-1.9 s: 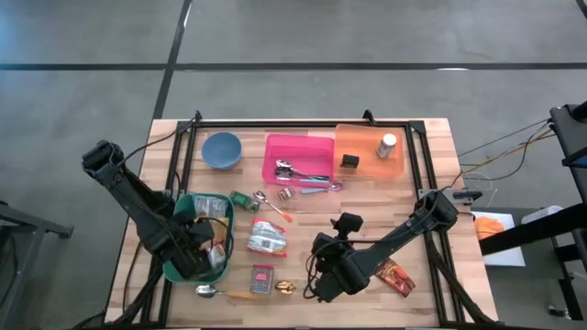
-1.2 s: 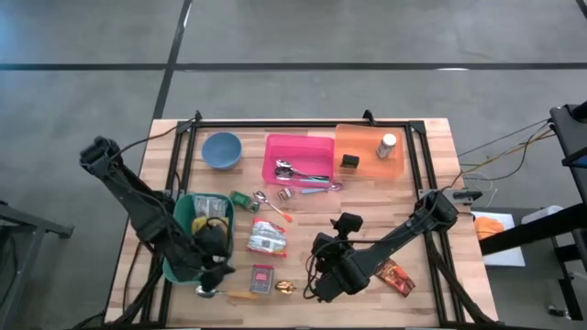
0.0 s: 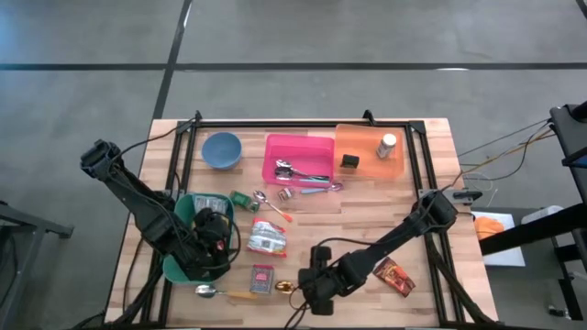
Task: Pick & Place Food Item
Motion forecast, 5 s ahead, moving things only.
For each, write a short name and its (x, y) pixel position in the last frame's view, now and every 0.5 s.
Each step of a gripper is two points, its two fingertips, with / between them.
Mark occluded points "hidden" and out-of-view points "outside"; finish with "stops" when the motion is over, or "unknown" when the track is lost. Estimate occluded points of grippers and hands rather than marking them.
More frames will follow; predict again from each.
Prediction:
gold spoon with green handle: (304, 290) (304, 290) (304, 290) (306, 280) (306, 247) (304, 204) (302, 170) (300, 171) stops
robot's right gripper: (308, 290)/(308, 272) (304, 292)/(303, 275) (303, 286)/(302, 283) (304, 279)/(304, 278) (304, 255)/(304, 255) (300, 197)/(300, 197) (298, 168)/(298, 168) (299, 175)/(299, 175) (298, 175)/(298, 175) (298, 175)/(298, 175) (302, 178)/(302, 178)

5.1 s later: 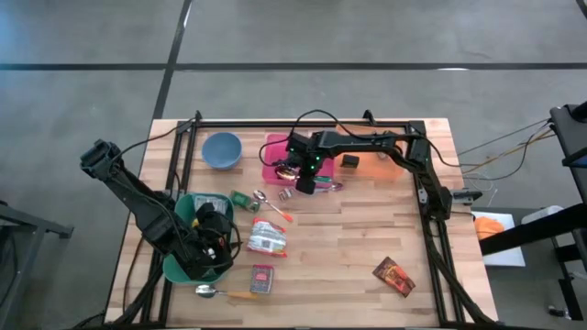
robot's left gripper: (236, 226)/(242, 242) (236, 226)/(242, 242) (236, 226)/(242, 242) (236, 226)/(242, 242) (236, 226)/(242, 242) (236, 226)/(242, 242) (236, 226)/(242, 242) (236, 226)/(242, 242) (241, 226)/(248, 241) (248, 248)/(256, 260) (249, 256)/(259, 266)
robot's right gripper: (302, 179)/(302, 178) (301, 179)/(301, 178) (300, 182)/(302, 174) (300, 176)/(304, 165) (296, 198)/(297, 184) (304, 250)/(297, 236) (297, 259)/(295, 243) (293, 279)/(286, 263) (296, 262)/(296, 245) (305, 261)/(305, 244) (307, 260)/(308, 243)

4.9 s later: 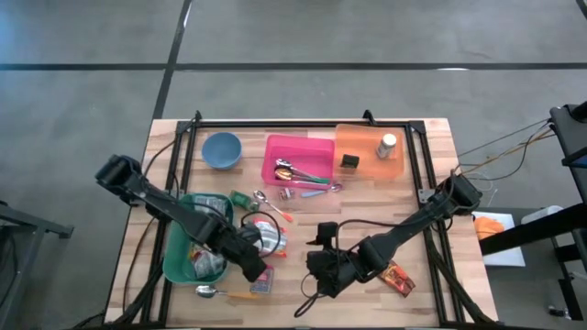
robot's left gripper: (249, 255)/(258, 266) (252, 253)/(264, 262) (253, 251)/(265, 260) (259, 252)/(271, 260) (259, 263)/(271, 271) (255, 259)/(269, 262) (254, 260)/(271, 263) (250, 260)/(273, 265) (247, 267)/(270, 271) (250, 269)/(272, 274) (251, 270)/(273, 275)

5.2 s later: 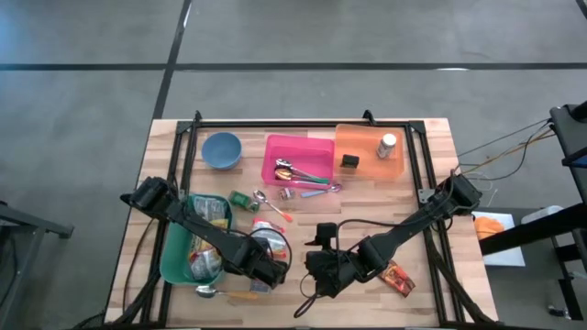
small pink and grey box: (261, 279) (261, 279) (261, 279) (261, 279) (260, 279) (260, 278) (260, 278) (260, 275) (260, 269) (256, 261) (252, 252)
robot's left gripper: (251, 271)/(273, 276) (252, 272)/(274, 276) (252, 271)/(274, 276) (253, 272)/(273, 276) (254, 272)/(271, 275) (254, 272)/(270, 275) (253, 272)/(270, 275) (253, 268)/(269, 271) (255, 262)/(271, 265) (250, 252)/(266, 256) (250, 240)/(263, 250)

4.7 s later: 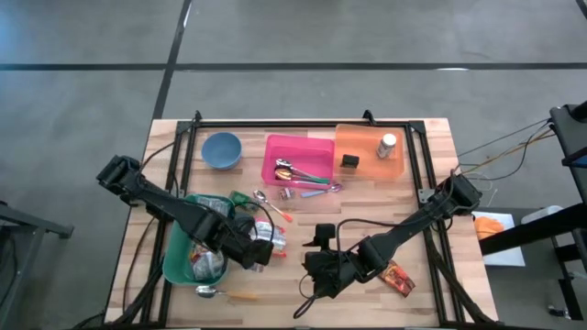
small pink and grey box: (253, 257) (252, 249) (251, 247) (256, 250) (262, 263) (260, 270) (258, 275) (257, 277) (256, 280) stops
robot's left gripper: (248, 247)/(263, 252) (249, 240)/(261, 252) (246, 240)/(254, 255) (257, 242)/(262, 259) (263, 257)/(263, 275) (262, 260)/(260, 279) (260, 266)/(258, 285) (258, 270)/(255, 289) (259, 271)/(256, 290) stops
robot's right gripper: (303, 263)/(303, 246) (303, 263)/(303, 246) (303, 263)/(303, 246) (303, 263)/(303, 246) (303, 263)/(303, 246) (300, 257)/(302, 241) (285, 263)/(287, 245) (278, 277)/(277, 258) (274, 281)/(273, 261) (276, 284)/(275, 254) (273, 287)/(274, 254)

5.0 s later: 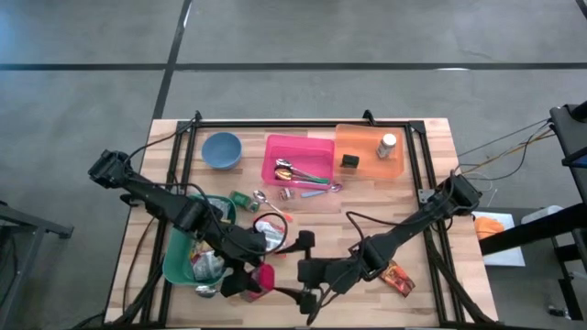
small pink and grey box: (259, 282) (260, 287) (259, 291) (257, 294) (256, 295) (257, 294) (260, 296) (266, 281) (298, 231) (334, 172) (359, 155)
robot's left gripper: (263, 271)/(260, 290) (266, 277)/(260, 296) (267, 279)/(261, 298) (265, 285)/(257, 304) (263, 287)/(256, 305) (264, 286)/(255, 305) (264, 284)/(256, 304) (259, 274)/(254, 294) (245, 228)/(246, 248) (240, 209)/(241, 230) (239, 209)/(239, 231)
robot's right gripper: (273, 287)/(274, 254) (285, 313)/(270, 286) (277, 314)/(260, 288) (271, 316)/(254, 295) (266, 309)/(257, 297) (266, 310)/(258, 297) (266, 311)/(259, 297) (267, 296)/(263, 281) (293, 245)/(295, 230) (336, 173)/(344, 164) (356, 143)/(366, 138)

